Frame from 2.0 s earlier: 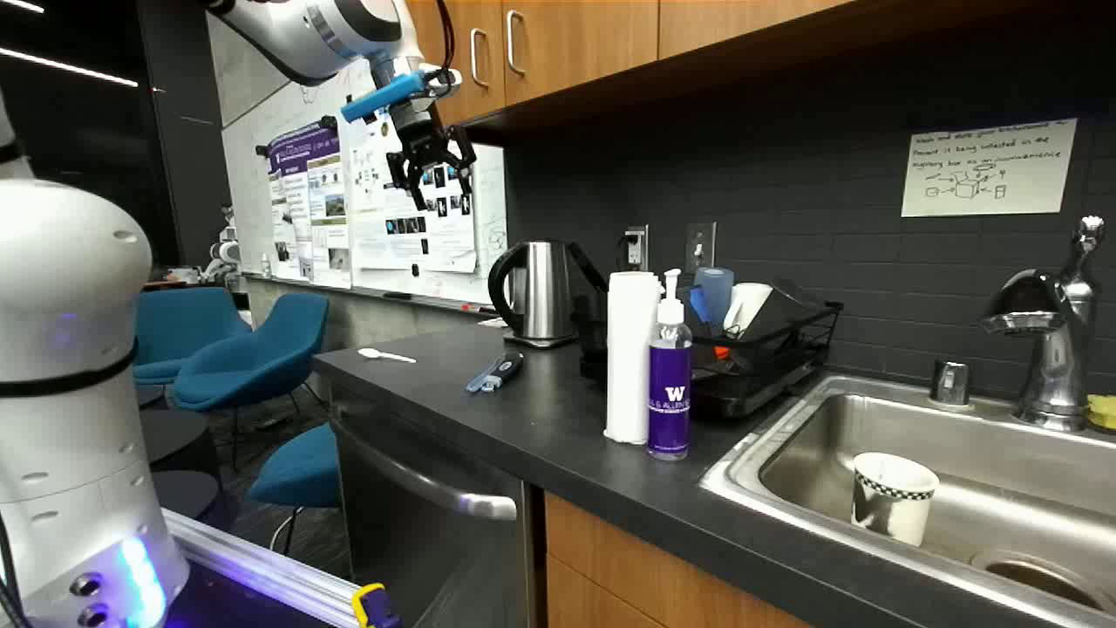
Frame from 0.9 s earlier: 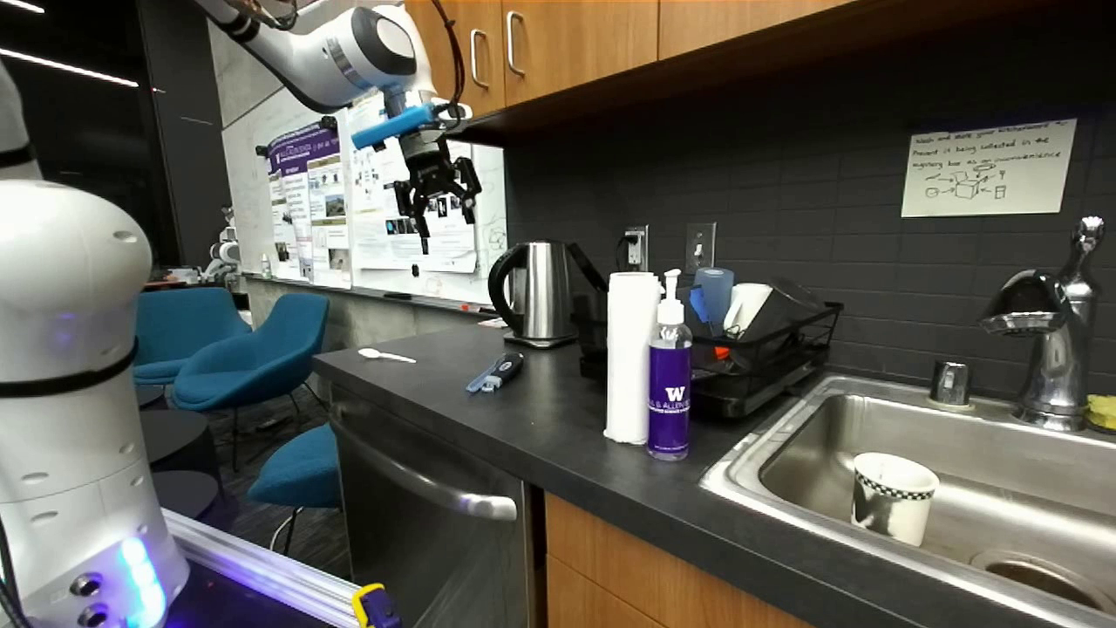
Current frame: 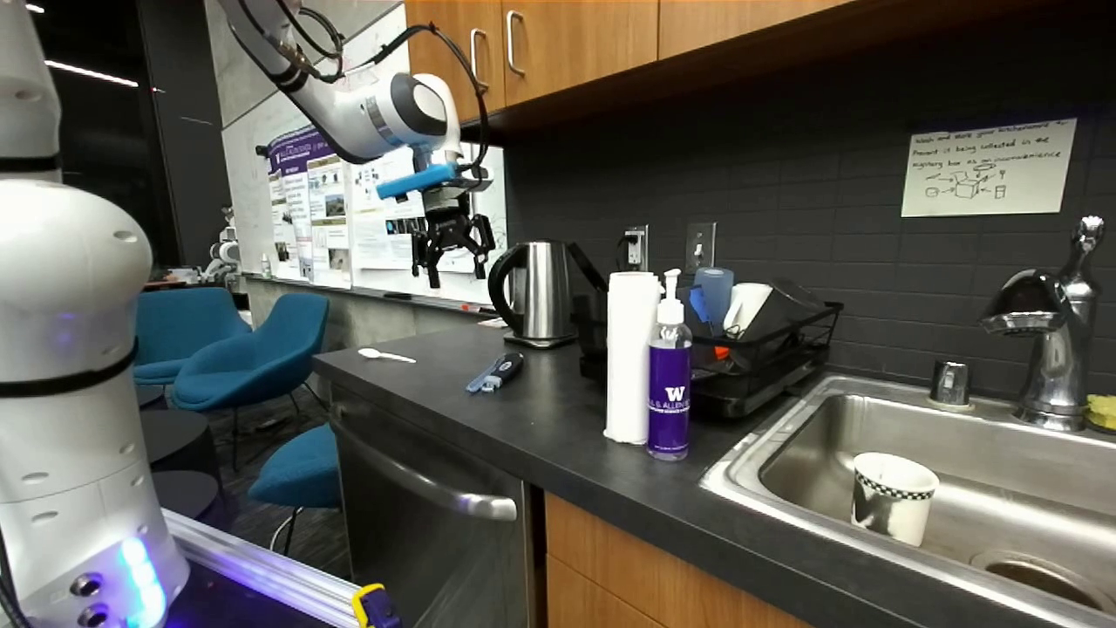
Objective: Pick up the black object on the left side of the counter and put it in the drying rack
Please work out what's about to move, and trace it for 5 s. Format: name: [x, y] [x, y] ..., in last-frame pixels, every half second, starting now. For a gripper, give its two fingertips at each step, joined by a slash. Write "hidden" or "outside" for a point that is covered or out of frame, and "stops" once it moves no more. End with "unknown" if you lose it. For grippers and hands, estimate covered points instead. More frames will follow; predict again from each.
gripper: [482, 279]/[439, 288] [496, 295]/[454, 303] [501, 298]/[460, 305] [501, 298]/[461, 304] [501, 300]/[461, 307] [508, 322]/[467, 326] [521, 336]/[479, 338] [527, 346]/[486, 347] [531, 350]/[491, 352] [537, 353]/[497, 353] [541, 356]/[501, 356]

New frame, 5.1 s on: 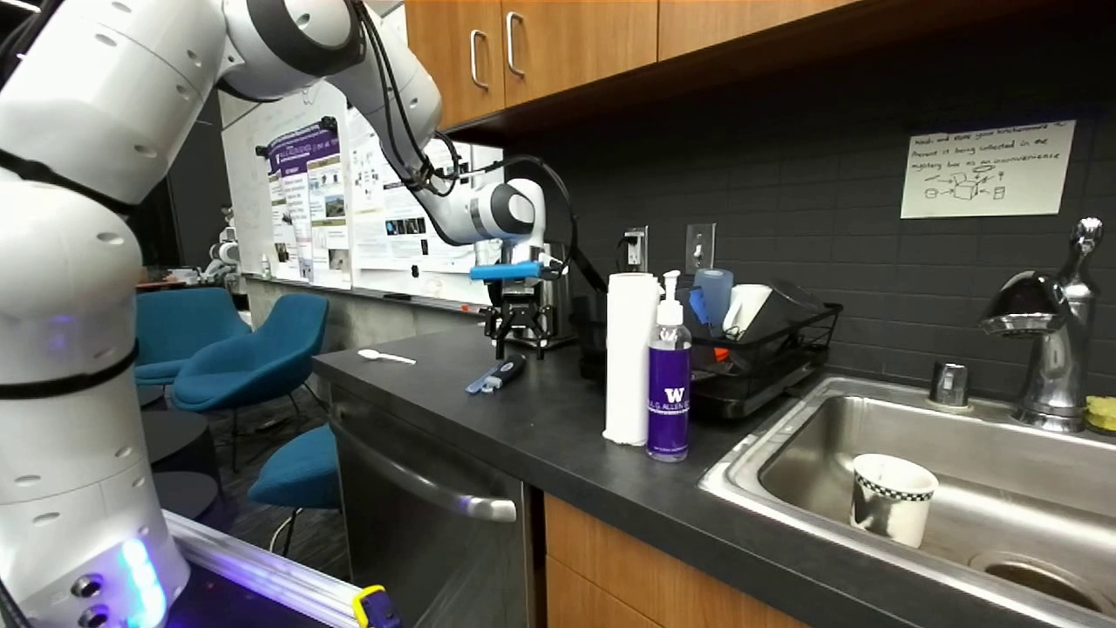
black-handled kitchen tool: [504, 372] [501, 370] [502, 357] [500, 336] [501, 317] [517, 297] [534, 277] [548, 259] [556, 246] [565, 235] [582, 232]
gripper: [540, 358]/[502, 357] [531, 364]/[511, 363] [532, 349]/[513, 349] [528, 328]/[509, 329] [526, 301]/[507, 303] [539, 275]/[520, 279] [557, 252]/[537, 257] [564, 233]/[544, 240] [570, 217]/[551, 225] [576, 205]/[557, 214] [593, 201]/[574, 211]

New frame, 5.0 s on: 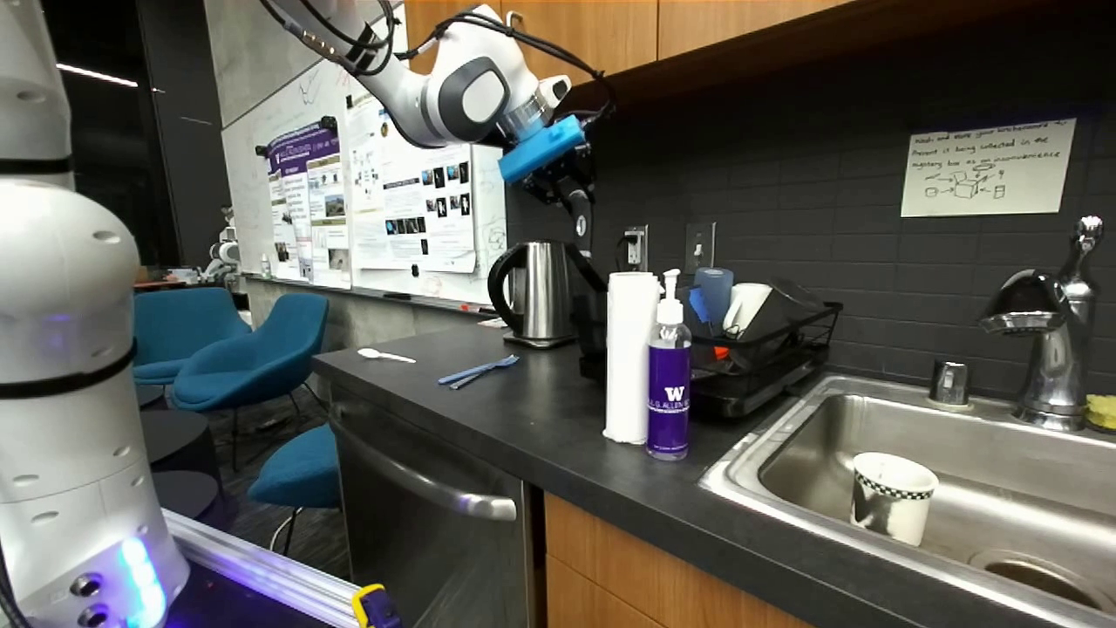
black-handled kitchen tool: [582, 232] [596, 236] [610, 240] [615, 248] [618, 255] [619, 258] [621, 262] [628, 291] stops
gripper: [593, 201]/[574, 211] [615, 196]/[597, 207] [622, 207]/[604, 217] [631, 217]/[612, 227] [630, 225]/[611, 234] [634, 226]/[615, 235] [635, 230]/[616, 239] [640, 225]/[609, 240] [640, 223]/[600, 241] [630, 224]/[588, 240] [611, 230]/[569, 243]

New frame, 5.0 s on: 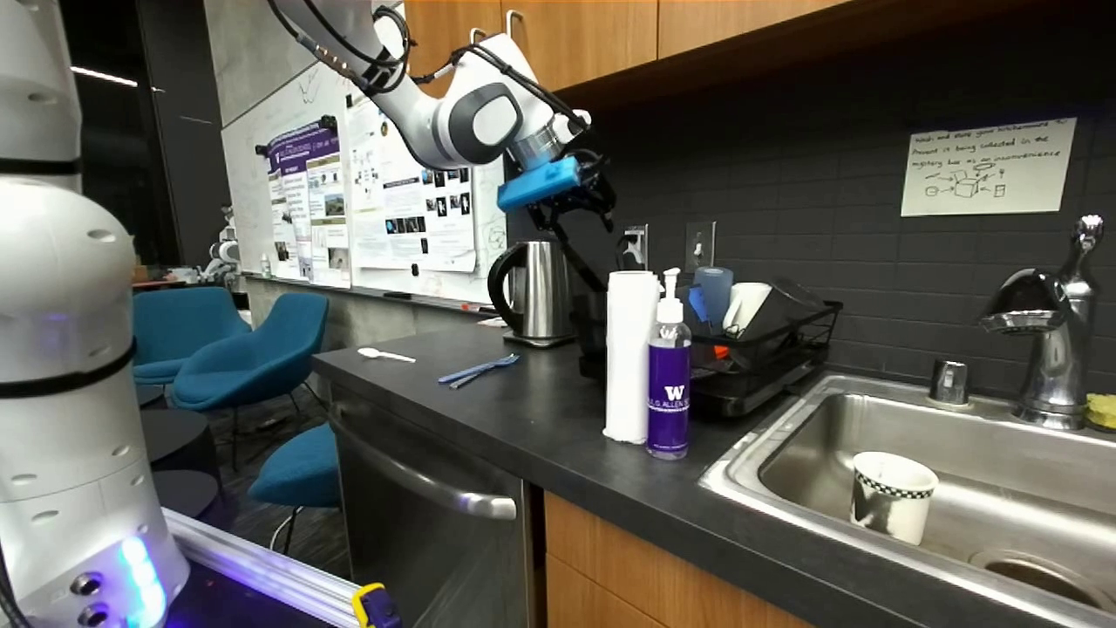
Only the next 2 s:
gripper: [611, 230]/[569, 243] [589, 230]/[547, 241] [553, 230]/[514, 239] [520, 239]/[483, 244] [491, 249]/[456, 252]

